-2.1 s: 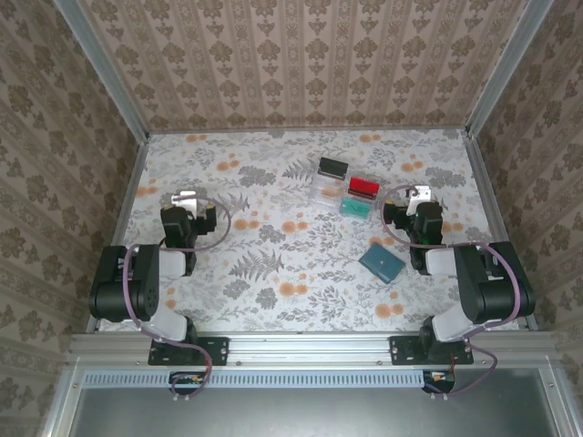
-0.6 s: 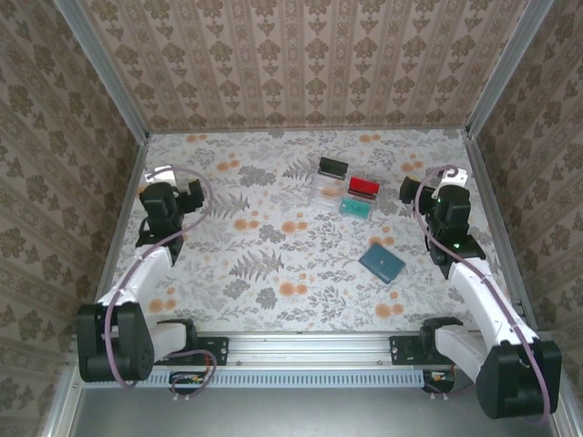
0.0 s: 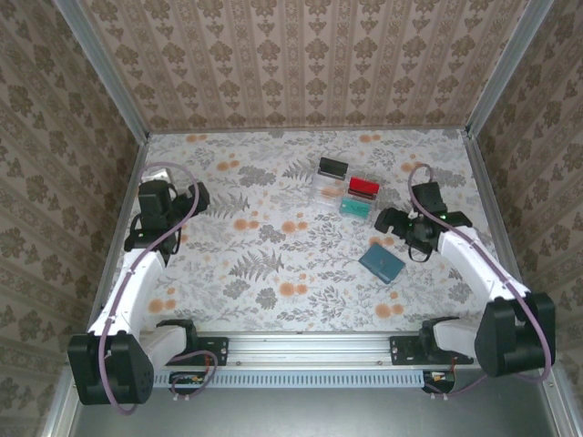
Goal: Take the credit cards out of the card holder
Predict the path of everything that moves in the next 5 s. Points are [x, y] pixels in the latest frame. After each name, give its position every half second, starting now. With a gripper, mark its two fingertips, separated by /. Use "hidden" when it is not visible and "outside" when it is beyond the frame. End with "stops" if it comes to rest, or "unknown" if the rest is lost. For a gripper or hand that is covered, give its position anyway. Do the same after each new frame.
blue card holder: [382, 262] [382, 262] [368, 258] [325, 244] [322, 243] [321, 245] [321, 253] [325, 262] [325, 262] [322, 259] [316, 250]
robot's left gripper: [167, 201]/[198, 189] [175, 202]/[205, 190] [198, 210]/[226, 200] [209, 210]/[236, 201] [196, 210]/[225, 199] [196, 214]/[225, 203] [202, 213]/[231, 203] [238, 211]/[265, 208] [288, 230]/[305, 232] [301, 242]/[315, 244] [296, 241]/[311, 242]
robot's right gripper: [382, 225]/[411, 239] [364, 251]/[394, 261] [348, 253]/[380, 258] [302, 246]/[332, 244] [292, 219]/[319, 218] [294, 233]/[320, 231] [288, 253]/[312, 247] [319, 252]/[337, 254] [340, 265]/[342, 265] [338, 258]/[341, 259] [330, 242]/[335, 243]

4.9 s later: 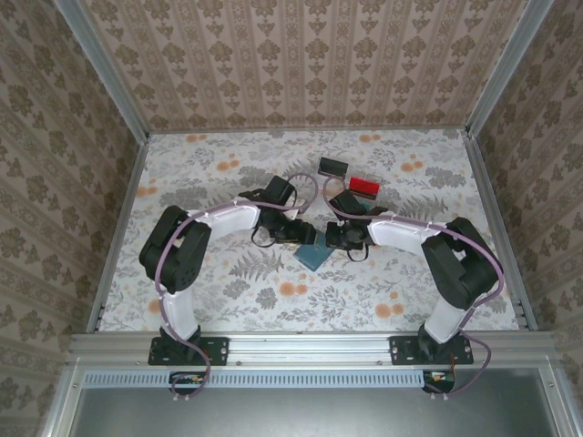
blue card holder: [316, 250] [315, 250] [314, 250] [314, 247] [313, 246] [305, 240] [295, 235] stops
robot's left gripper: [297, 242]/[312, 243] [295, 246]/[309, 246] [302, 247]/[314, 244] [305, 239]/[312, 237] [306, 239]/[313, 237] [303, 235]/[304, 235] [286, 229]/[286, 229] stops
robot's right gripper: [330, 242]/[334, 243] [331, 248]/[335, 249] [328, 249]/[332, 250] [327, 248]/[332, 249] [325, 246]/[330, 247] [322, 237]/[334, 240] [295, 228]/[311, 232] [291, 230]/[301, 232] [298, 229]/[303, 230] [314, 234]/[319, 235] [307, 233]/[314, 234]

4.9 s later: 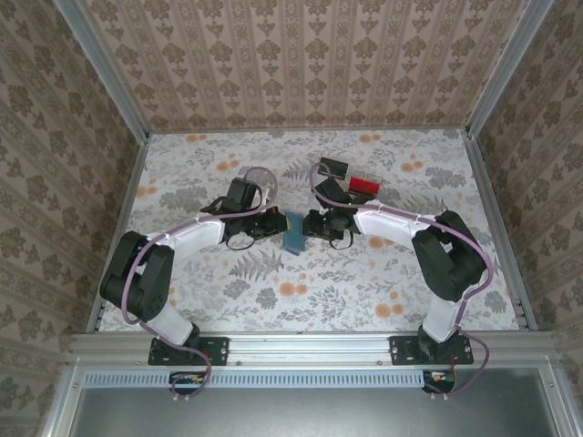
blue card holder: [294, 233] [293, 234] [295, 236] [294, 238] [292, 238] [296, 238] [301, 237] [302, 237] stops
robot's left gripper: [287, 227]/[287, 227] [287, 229]/[288, 229] [274, 226]/[289, 221] [245, 228]/[270, 218] [239, 232]/[264, 221] [260, 237]/[278, 228] [277, 242]/[291, 236] [282, 242]/[296, 236] [283, 242]/[297, 236] [286, 240]/[297, 235] [296, 238]/[304, 234]
robot's right gripper: [306, 232]/[315, 234] [306, 235]/[311, 237] [313, 232]/[313, 232] [302, 223]/[302, 223] [299, 221]/[300, 221] [322, 226]/[323, 226] [335, 228]/[336, 228] [337, 229]/[338, 229] stops

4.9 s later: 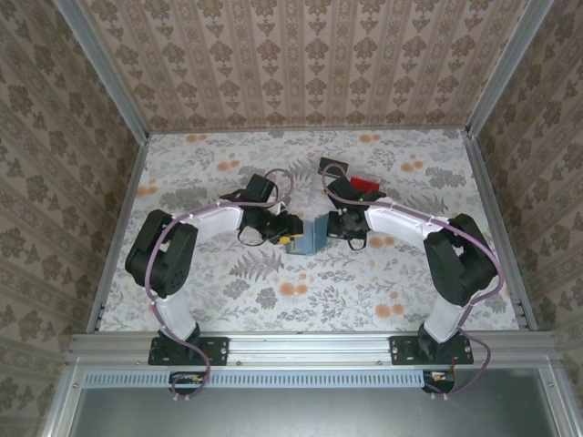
blue card holder: [306, 236] [306, 236] [306, 235] [304, 235] [293, 235] [286, 236] [292, 237] stops
robot's left gripper: [294, 239]/[303, 235] [302, 234]/[309, 231] [303, 235]/[307, 233] [302, 234]/[302, 234] [292, 228]/[292, 228] [293, 232]/[299, 230] [287, 232]/[301, 226] [286, 231]/[295, 227] [291, 238]/[298, 235] stops
robot's right gripper: [338, 233]/[339, 233] [335, 235]/[336, 235] [335, 235]/[335, 235] [331, 234]/[332, 234] [306, 233]/[307, 234] [316, 236]/[316, 236] [324, 237]/[328, 238] [321, 229]/[329, 230] [310, 239]/[316, 240] [310, 239]/[316, 240] [308, 232]/[314, 233]

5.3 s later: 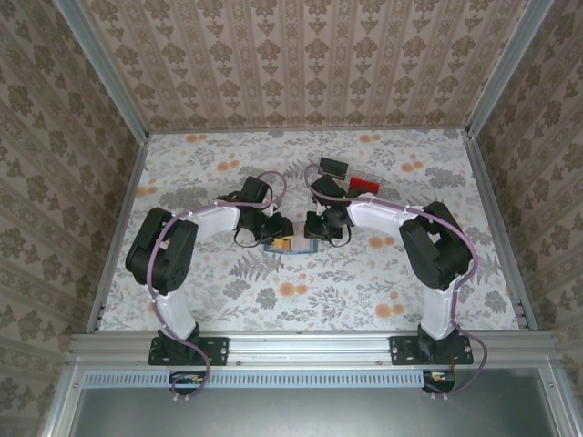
pale pink credit card: [300, 237] [300, 237] [300, 237] [300, 237] [299, 237] [299, 237] [299, 237] [299, 236] [299, 236] [294, 234] [286, 231]
robot's left gripper: [286, 239]/[292, 236] [286, 240]/[292, 237] [287, 239]/[293, 236] [288, 240]/[294, 236] [284, 240]/[290, 237] [288, 235]/[293, 233] [287, 239]/[291, 237] [289, 239]/[294, 237] [291, 236]/[293, 235] [290, 237]/[290, 236] [280, 231]/[280, 231]

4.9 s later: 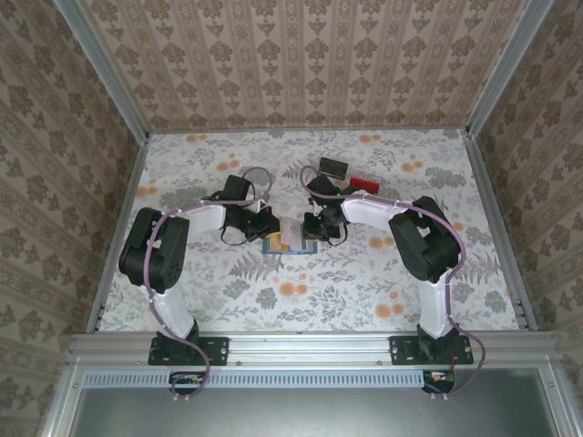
pale pink credit card: [291, 232] [269, 229] [266, 202] [269, 199] [272, 196] [305, 177] [320, 183] [327, 192] [328, 196] stops
robot's left gripper: [281, 232]/[281, 232] [264, 228]/[264, 228] [259, 205]/[259, 205] [257, 195]/[257, 195] [255, 198]/[256, 196] [231, 223]/[251, 208] [221, 225]/[243, 210] [219, 222]/[240, 206] [222, 223]/[243, 207] stops
robot's right gripper: [307, 239]/[311, 240] [300, 232]/[308, 234] [274, 195]/[288, 203] [270, 189]/[274, 194] [273, 193]/[274, 193] [311, 179]/[311, 178] [319, 176]/[319, 175] [325, 188]/[325, 187] [327, 192]/[328, 191] [326, 197]/[327, 195] [325, 196]/[328, 191]

